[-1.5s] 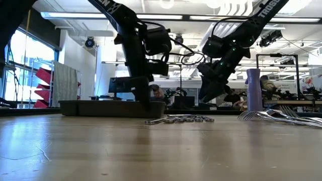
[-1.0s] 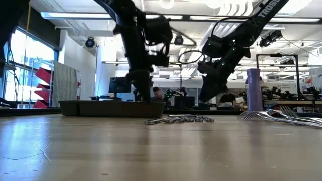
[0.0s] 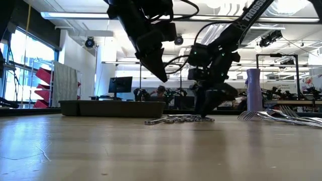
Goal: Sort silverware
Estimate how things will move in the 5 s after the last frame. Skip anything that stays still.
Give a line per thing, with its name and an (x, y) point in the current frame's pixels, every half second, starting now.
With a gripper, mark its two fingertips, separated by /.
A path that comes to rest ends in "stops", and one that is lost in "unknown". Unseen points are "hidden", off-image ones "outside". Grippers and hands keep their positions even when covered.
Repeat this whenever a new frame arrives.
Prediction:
silver table knife: (192, 118) (196, 118) (199, 117) (202, 117) stops
silver table knife: (204, 118) (214, 118) (225, 119) (235, 119) stops
silver table knife: (178, 119) (173, 118) (168, 118) (163, 117) stops
silver table knife: (171, 119) (161, 118) (151, 118) (141, 117) stops
silver table knife: (161, 120) (147, 118) (134, 117) (120, 116) stops
robot's left gripper: (166, 81)/(166, 81) (166, 79)/(166, 79) (167, 78)/(167, 78) (172, 76)/(172, 76) (174, 74)/(174, 74) (174, 74)/(174, 74) (175, 74)/(175, 73) (177, 84)/(177, 84) (171, 87)/(171, 87) stops
robot's right gripper: (202, 116)/(195, 114) (205, 125)/(198, 123) (198, 125)/(198, 125) (201, 107)/(201, 107) (204, 110)/(202, 110) (204, 127)/(200, 126) (200, 116)/(200, 116) (196, 107)/(196, 107) (198, 106)/(198, 106) (203, 113)/(200, 114) (199, 128)/(197, 127)

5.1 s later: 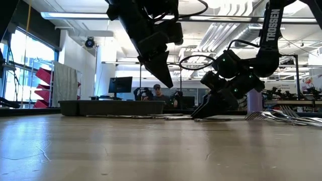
silver table knife: (204, 118) (202, 118) (199, 118) (197, 118) (199, 118) (200, 119) (199, 119) (197, 118) (198, 118) (193, 111) (192, 110)
silver fork: (285, 119) (283, 119) (280, 119) (279, 119) stops
robot's left gripper: (171, 87)/(171, 87) (171, 87)/(171, 87) (170, 87)/(170, 87) (170, 87)/(170, 87) (170, 87)/(170, 87) (171, 86)/(171, 86) (171, 86)/(171, 86) (171, 87)/(171, 86) (171, 87)/(171, 87) (171, 87)/(171, 86) (167, 99)/(166, 104)
robot's right gripper: (199, 129)/(196, 129) (198, 131)/(196, 130) (190, 127)/(190, 127) (187, 112)/(187, 112) (189, 103)/(189, 103) (199, 124)/(193, 123) (193, 131)/(192, 130) (190, 124)/(189, 125) (189, 117)/(189, 117) (185, 109)/(184, 109) (184, 108)/(184, 108)

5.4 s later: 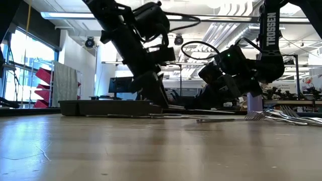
silver table knife: (192, 110) (192, 110) (193, 112) (187, 92) (151, 90) (130, 88) hidden hidden hidden hidden hidden
silver table knife: (239, 120) (239, 120) (241, 120) (242, 120) (242, 120) (242, 120) (242, 120) (242, 120) (239, 120) (236, 120) (225, 120)
robot's left gripper: (168, 103)/(167, 107) (165, 109)/(165, 113) (164, 111)/(164, 111) (160, 92)/(160, 92) (124, 77)/(124, 77) (115, 84)/(115, 84) (113, 97)/(112, 98) (115, 71)/(114, 74) (130, 48)/(132, 47) (130, 43)/(130, 42) (130, 43)/(130, 42)
robot's right gripper: (184, 108)/(184, 108) (185, 109)/(184, 109) (185, 109)/(184, 110) (189, 60)/(187, 63) (204, 28)/(203, 31) (206, 37)/(204, 40) (206, 36)/(204, 39) (210, 48)/(208, 50) (222, 98)/(214, 100) (217, 127)/(211, 127) (195, 131)/(194, 131)

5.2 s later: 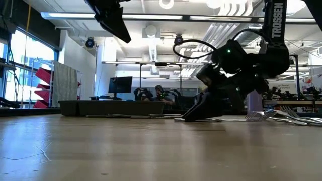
silver table knife: (219, 120) (200, 120) (200, 120) (200, 120) (200, 119) (199, 119) (198, 119) (194, 114) (190, 109) (187, 108) (182, 104)
robot's left gripper: (130, 43)/(131, 42) (127, 47)/(128, 46) (123, 52)/(124, 51) (127, 50)/(128, 49) (129, 48)/(130, 47) (130, 48)/(132, 46) (137, 54)/(139, 53) (156, 79)/(157, 79) (160, 103)/(159, 110) (158, 109)/(158, 110) (154, 110)/(154, 110)
robot's right gripper: (189, 128)/(188, 128) (155, 105)/(155, 105) (184, 96)/(181, 98) (202, 120)/(197, 120) (196, 133)/(192, 132) (192, 131)/(192, 131) (189, 118)/(189, 119) (185, 107)/(185, 108) (177, 105)/(176, 105) (177, 106)/(176, 106) (175, 91)/(174, 91)

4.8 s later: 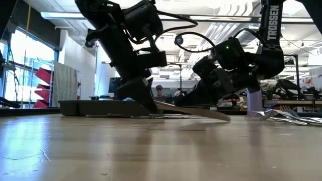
silver table knife: (188, 111) (174, 93) hidden hidden hidden hidden hidden hidden hidden hidden hidden
silver table knife: (184, 117) (184, 117) (184, 117) (184, 117) (184, 117) (184, 117) (184, 117) (184, 117) (195, 119) (205, 120) (210, 121)
silver table knife: (162, 117) (162, 117) (162, 117) (162, 117) (162, 117) (162, 117) (162, 117) (162, 117) (166, 118) (170, 119) (173, 120)
silver table knife: (141, 117) (141, 117) (141, 117) (141, 117) (141, 117) (141, 117) (141, 117) (141, 117) (137, 117) (134, 117) (132, 118)
robot's left gripper: (156, 110)/(156, 110) (146, 88)/(146, 88) (107, 63)/(107, 63) (111, 82)/(111, 82) (111, 97)/(110, 98) (115, 77)/(114, 80) (131, 45)/(132, 43) (133, 44)/(135, 44) (132, 44)/(133, 43) (132, 43)/(133, 43) (136, 53)/(137, 53)
robot's right gripper: (176, 105)/(176, 105) (185, 40)/(182, 44) (197, 30)/(195, 34) (197, 31)/(195, 34) (198, 33)/(196, 36) (200, 40)/(197, 43) (201, 94)/(201, 95) (172, 112)/(173, 113) (167, 120)/(168, 120) (162, 101)/(162, 101) (221, 105)/(221, 106)

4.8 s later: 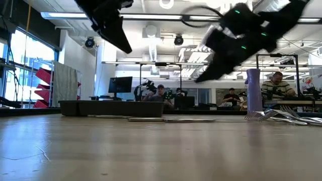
silver table knife: (211, 121) (209, 121) (194, 122) (194, 122) (193, 122) (192, 122) (196, 122) (196, 122) (195, 122) (194, 122) (193, 111)
robot's left gripper: (130, 52)/(131, 52) (141, 52)/(143, 51) (151, 64)/(150, 62) (152, 83)/(151, 82) (153, 82)/(152, 81) (152, 82)/(151, 81) (154, 84)/(154, 83) stops
robot's right gripper: (197, 82)/(196, 83) (229, 120)/(228, 120) (201, 95)/(201, 96) (191, 115)/(191, 116) (178, 137)/(180, 136) (178, 136)/(178, 136) (177, 119)/(177, 119) (184, 98)/(183, 99) (197, 134)/(194, 133) (189, 138)/(189, 138) (191, 120)/(190, 120)

